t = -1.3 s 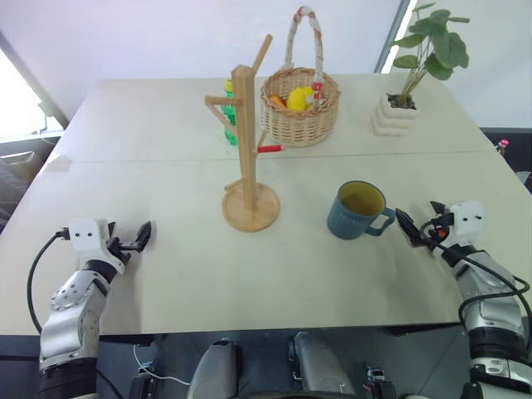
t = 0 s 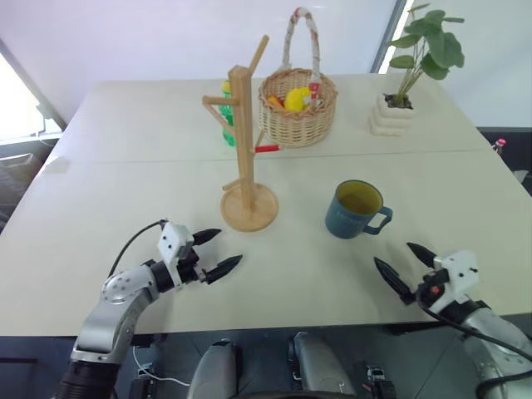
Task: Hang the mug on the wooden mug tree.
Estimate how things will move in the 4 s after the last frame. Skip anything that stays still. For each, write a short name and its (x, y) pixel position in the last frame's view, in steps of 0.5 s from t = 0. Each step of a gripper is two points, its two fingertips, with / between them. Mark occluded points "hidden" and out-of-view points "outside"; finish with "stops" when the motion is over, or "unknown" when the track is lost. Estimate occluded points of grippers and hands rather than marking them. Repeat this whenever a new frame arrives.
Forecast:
blue mug with yellow interior: (357, 209) (357, 209) (359, 210) (346, 228) (305, 217) (284, 191) (272, 176) (267, 181) (269, 184)
left gripper: (221, 230)/(243, 255) (254, 232)/(272, 266) (260, 232)/(279, 267) (254, 230)/(274, 263) (225, 209)/(251, 237) (209, 194)/(236, 219) (201, 184)/(228, 209) (198, 180)/(226, 205) (185, 178)/(214, 199)
right gripper: (374, 257)/(407, 243) (374, 232)/(411, 224) (372, 225)/(401, 218) (365, 224)/(374, 219) (323, 188)/(326, 183) (300, 159)/(303, 153) (284, 146)/(288, 139) (283, 147)/(290, 130) (311, 143)/(328, 109)

